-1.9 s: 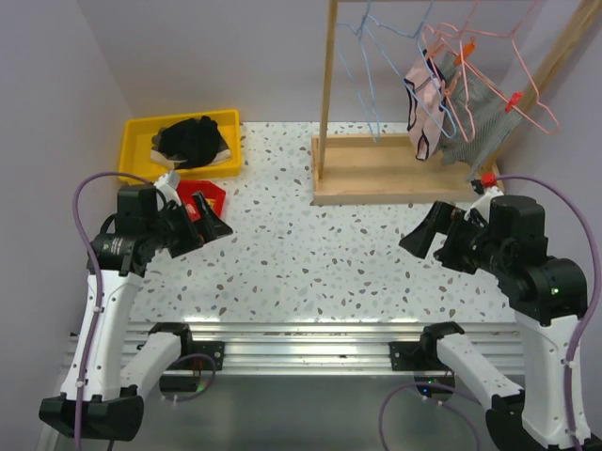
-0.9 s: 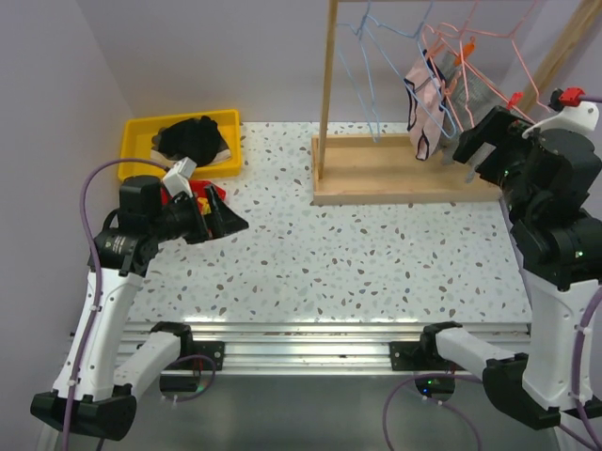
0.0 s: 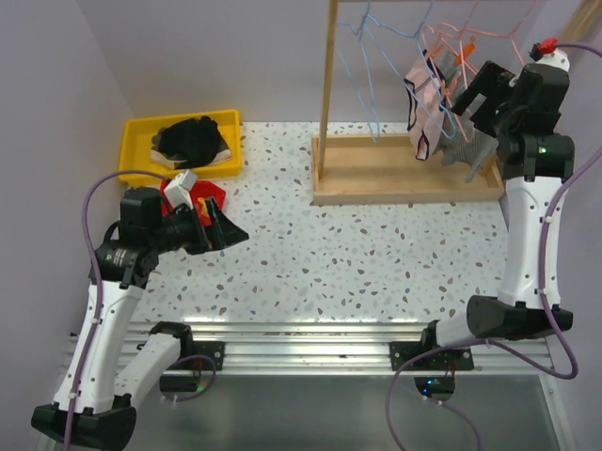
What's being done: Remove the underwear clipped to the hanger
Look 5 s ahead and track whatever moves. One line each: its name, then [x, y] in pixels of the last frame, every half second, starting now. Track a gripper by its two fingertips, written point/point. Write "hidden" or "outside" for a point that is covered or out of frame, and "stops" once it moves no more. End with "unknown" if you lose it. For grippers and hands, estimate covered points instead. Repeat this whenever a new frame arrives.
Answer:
pink wire hanger: [450, 75] [450, 75] [450, 75] [450, 75] [450, 75] [448, 73] [446, 70] [453, 64] [464, 61] [445, 166] [416, 233]
pink underwear with navy trim: [425, 106] [425, 106] [425, 106] [425, 106] [425, 106] [424, 103] [425, 103] [433, 96] [442, 91] [421, 182] [396, 245]
pink clothespin: [434, 50] [434, 50] [434, 50] [434, 50] [434, 50] [434, 46] [443, 48] [451, 39] [460, 32] [426, 133] [388, 203]
pink clothespin: [449, 90] [449, 90] [449, 90] [449, 90] [449, 90] [448, 88] [441, 87] [449, 80] [457, 77] [432, 178] [398, 243]
robot's left gripper: [223, 239]/[247, 235] [224, 244]/[248, 240] [224, 244]/[247, 241] [224, 244]/[247, 241] [225, 247]/[248, 244] [225, 248]/[248, 245] [225, 248]/[248, 245] [225, 248]/[248, 245] [225, 248]/[248, 245] [227, 245]/[250, 242] [247, 263]/[263, 256]
robot's right gripper: [459, 99]/[495, 118] [436, 121]/[468, 136] [451, 112]/[485, 131] [451, 102]/[481, 122] [454, 109]/[479, 123] [448, 119]/[463, 126] [430, 125]/[440, 126] [445, 123]/[445, 123] [455, 113]/[456, 113] [464, 191]/[464, 191] [411, 302]/[412, 302]

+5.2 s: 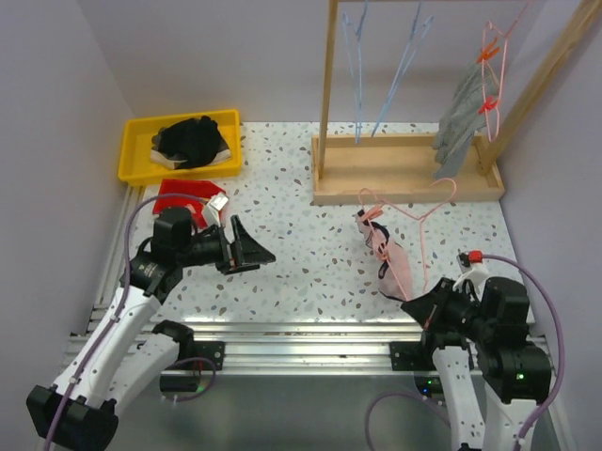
pink wire hanger: [403, 241] [393, 252] [395, 252] [395, 252] [396, 252] [397, 251] [397, 251] [398, 251] [398, 251] [397, 251] [390, 251]
pink underwear with navy trim: [387, 256] [375, 264] [377, 266] [378, 267] [381, 267] [382, 267] [384, 267] [386, 267] [385, 265] [377, 258] [353, 247]
pink clothespin: [373, 213] [362, 225] [370, 225] [368, 225] [368, 223] [367, 222] [368, 217] [370, 217] [370, 216] [365, 214] [344, 205]
pink clothespin: [384, 251] [370, 256] [374, 256] [376, 256] [377, 253] [377, 252] [378, 251] [375, 242] [374, 228] [363, 222] [340, 215]
robot's left gripper: [260, 265]/[274, 257] [323, 263]/[342, 251] [353, 256]/[376, 239] [362, 276]/[388, 262] [370, 260]/[395, 246] [366, 264]/[391, 252] [367, 263]/[377, 258] [369, 262]/[378, 256] [354, 263]/[370, 255] [321, 238]/[340, 235] [320, 218]/[340, 222]

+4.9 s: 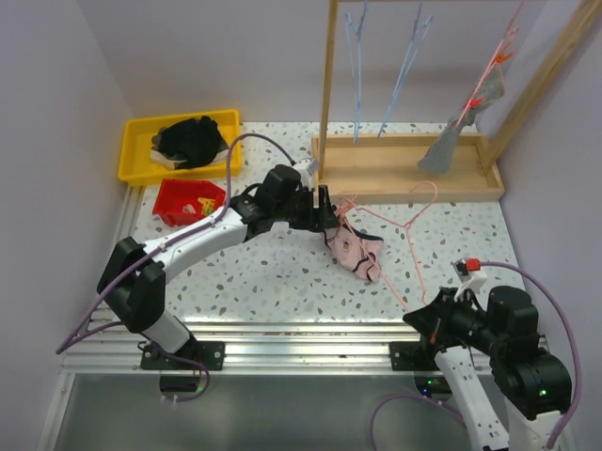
pink wire hanger: [391, 252] [388, 250] [388, 247] [397, 239] [420, 231] [386, 233] [382, 256] [381, 257] [381, 257] [381, 257] [375, 262]
pink underwear with navy trim: [355, 248] [345, 245] [335, 247] [340, 259] [366, 277] [379, 257] [377, 258] [374, 258] [374, 258] [374, 258] [368, 257]
pink clothespin: [346, 206] [335, 203] [333, 209] [360, 227] [396, 222] [355, 223] [344, 241] [341, 242] [341, 243] [339, 245] [329, 254]
pink clothespin: [342, 215] [333, 214] [332, 220] [361, 239] [396, 231] [361, 232] [351, 256] [348, 256] [347, 256] [346, 255] [336, 260]
robot's left gripper: [318, 223]/[339, 224] [317, 219]/[330, 224] [320, 217]/[320, 217] [349, 246]/[349, 246] [347, 264]/[356, 269] [320, 242]/[343, 244] [329, 253]/[354, 249] [334, 228]/[360, 227] [325, 231]/[347, 231] [326, 236]/[338, 236] [318, 247]/[320, 247]
robot's right gripper: [406, 316]/[406, 315] [401, 317]/[402, 317] [401, 313]/[401, 313] [401, 305]/[401, 305] [417, 286]/[418, 286] [399, 287]/[399, 287] [397, 309]/[397, 309] stops

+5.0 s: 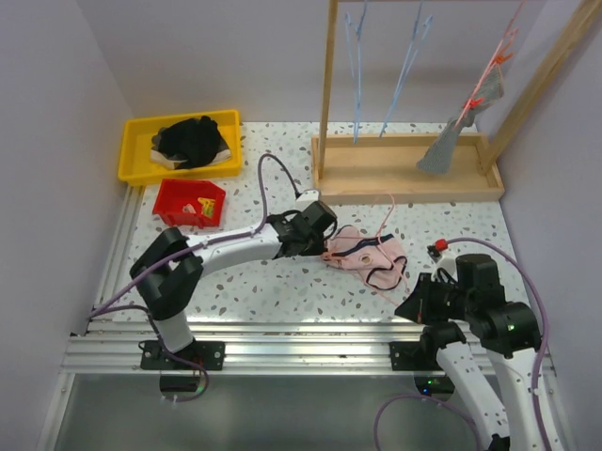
pink underwear with navy trim: [368, 256] [376, 256] [378, 256] [378, 256] [378, 256] [378, 256] [378, 256] [378, 256] [379, 256] [386, 256] [387, 256]
pink clothespin: [329, 255] [342, 245] [345, 243] [345, 243] [345, 243] [345, 244] [342, 247] [339, 246] [334, 245] [332, 243] [257, 197]
pink clothespin: [336, 260] [354, 253] [357, 252] [357, 252] [357, 252] [357, 252] [357, 252] [354, 251] [351, 250] [359, 250] [359, 250]
robot's left gripper: [318, 247]/[319, 247] [309, 246]/[312, 245] [303, 257]/[321, 243] [328, 242]/[351, 228] [326, 253]/[350, 241] [335, 244]/[359, 233] [336, 249]/[348, 244] [340, 247]/[347, 244] [331, 245]/[337, 241] [331, 244]/[336, 239] [241, 192]/[245, 187]

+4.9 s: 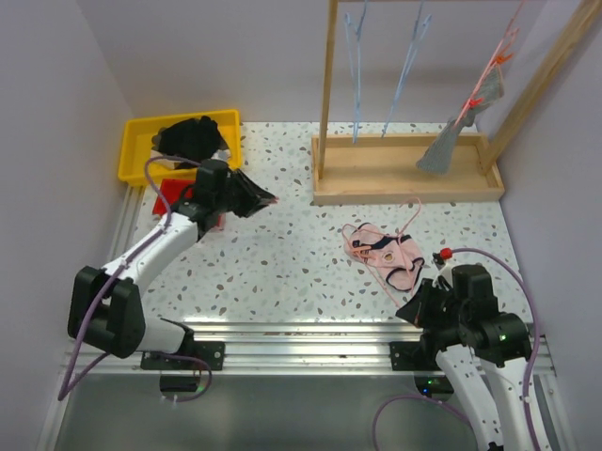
pink wire hanger: [386, 258] [386, 258] [386, 258] [386, 258] [379, 250] [376, 241] [372, 241] [365, 254] [355, 269] [348, 289] [348, 305]
pink clothespin: [271, 200] [216, 188] [185, 186] [192, 203] stops
pink clothespin: [359, 250] [359, 250] [359, 250] [359, 250] [334, 229] [319, 208] [307, 204] [289, 219] [264, 237] [240, 266] [233, 286]
robot's left gripper: [268, 203]/[273, 198] [213, 173]/[217, 167] [183, 189]/[190, 179] [217, 202]/[236, 184] [298, 244]/[319, 233] [304, 245]/[324, 235] [273, 235]/[292, 232] [286, 235]/[297, 245] [269, 247]/[277, 267] [251, 270]/[254, 296] [258, 277]/[253, 305]
robot's right gripper: [398, 313]/[399, 313] [398, 314]/[398, 314] [396, 315]/[397, 315] [396, 315]/[396, 315] [386, 307]/[387, 307] [383, 298]/[383, 298] [386, 300]/[386, 300] [388, 321]/[388, 321] [395, 343]/[395, 343] [401, 375]/[401, 375] [406, 395]/[406, 394]

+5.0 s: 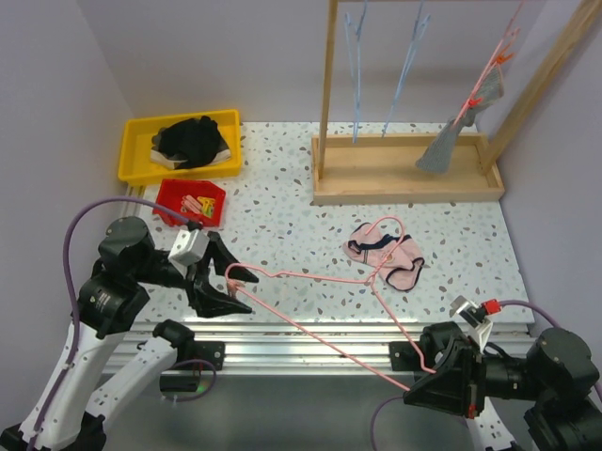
pink wire hanger: [348, 306] [344, 309] [346, 306] [352, 288] [378, 261] [393, 257] [408, 250] [435, 232] [441, 210] [451, 144] [451, 77]
pink clothespin: [233, 287] [231, 302] [236, 296] [248, 288] [248, 229] hidden [191, 189] [191, 198] [191, 202] hidden hidden
robot's left gripper: [258, 280]/[252, 308] [249, 308]/[240, 326] [250, 310]/[247, 317] [260, 304]/[257, 309] [269, 255]/[270, 258] [201, 181]/[206, 180] [189, 189]/[194, 187] [181, 197]/[210, 188] [182, 188]/[211, 176] [189, 199]/[217, 188] [193, 211]/[221, 200]
robot's right gripper: [406, 395]/[406, 394] [407, 396]/[406, 396] [406, 393]/[405, 390] [401, 373]/[401, 373] [405, 333]/[405, 333] [405, 318]/[405, 318] [411, 314]/[411, 314] [435, 292]/[436, 292] [444, 271]/[444, 271] [446, 196]/[447, 196] [441, 124]/[442, 124]

